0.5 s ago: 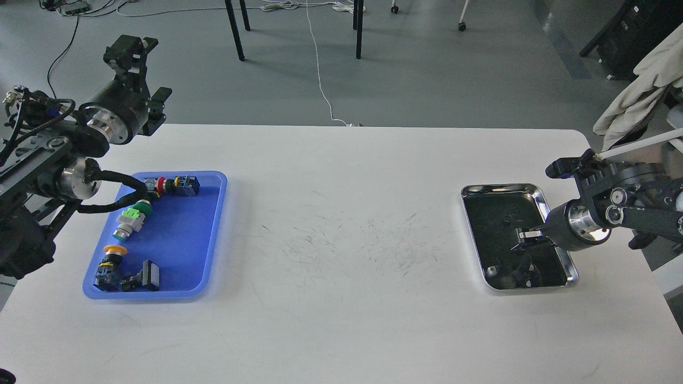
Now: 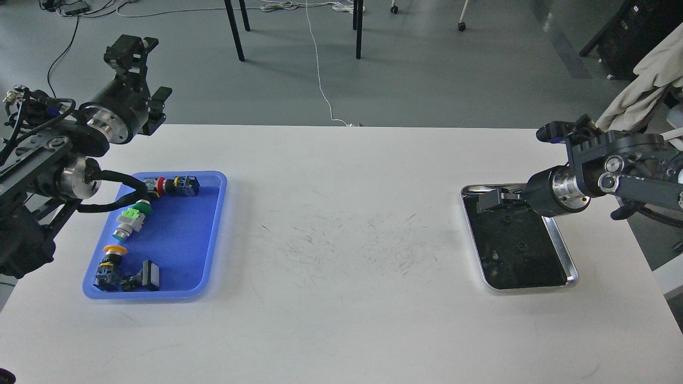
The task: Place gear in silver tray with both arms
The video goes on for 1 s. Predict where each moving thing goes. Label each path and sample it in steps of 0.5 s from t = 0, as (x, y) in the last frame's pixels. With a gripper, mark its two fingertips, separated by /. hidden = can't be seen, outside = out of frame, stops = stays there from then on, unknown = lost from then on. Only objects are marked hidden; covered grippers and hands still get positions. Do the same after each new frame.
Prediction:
robot's left gripper: (149, 41)/(164, 87) (147, 39)/(163, 84) (173, 40)/(192, 85)
robot's right gripper: (480, 207)/(514, 209) outside/(507, 41) (547, 41)/(504, 80)

